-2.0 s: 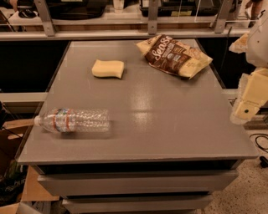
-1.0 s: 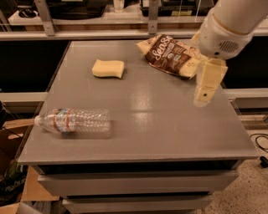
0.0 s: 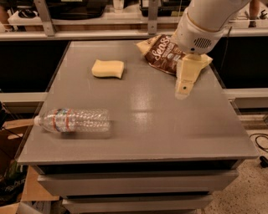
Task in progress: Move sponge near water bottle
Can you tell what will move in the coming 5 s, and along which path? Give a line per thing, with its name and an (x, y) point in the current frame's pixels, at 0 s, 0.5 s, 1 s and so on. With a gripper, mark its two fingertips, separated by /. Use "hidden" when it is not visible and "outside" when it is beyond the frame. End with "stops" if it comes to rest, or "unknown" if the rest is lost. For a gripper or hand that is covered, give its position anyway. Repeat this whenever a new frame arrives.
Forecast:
yellow sponge: (108, 69) (108, 69) (108, 69) (108, 69) (108, 69) (108, 69) (108, 69) (108, 69) (108, 69) (108, 70) (106, 75)
robot gripper: (180, 97)/(170, 43) (161, 88)/(152, 40) (137, 78)/(134, 34) (122, 77)/(120, 34) (107, 76)/(107, 34) (96, 76)/(98, 36) (93, 79)/(95, 40) (98, 82)/(101, 44) (105, 87)/(108, 48) (108, 87)/(111, 57) (109, 85)/(111, 72)

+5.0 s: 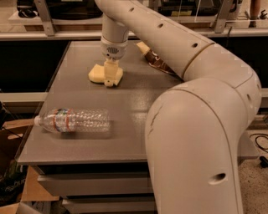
yellow sponge: (106, 75) (106, 72) (106, 69) (104, 66) (97, 71) (89, 77) (80, 82) (77, 85) (73, 89) (71, 91) (70, 92)
robot gripper: (109, 85)/(111, 72) (110, 81)/(111, 69) (111, 78)/(111, 66) (112, 75)/(110, 64) (107, 79)/(102, 67) (100, 85)/(93, 72) (93, 90)/(84, 76) (90, 92)/(81, 79) (85, 96)/(77, 82) (83, 98)/(74, 84) (82, 100)/(73, 86)

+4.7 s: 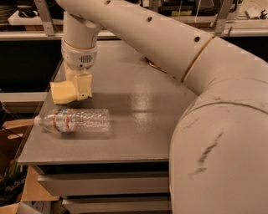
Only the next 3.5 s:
robot gripper: (82, 99)/(73, 85) (81, 100)/(73, 86) (80, 102)/(72, 87) (86, 103)/(71, 81) (97, 107)/(64, 67) (100, 104)/(66, 64) (103, 102)/(68, 62) (105, 98)/(71, 57)

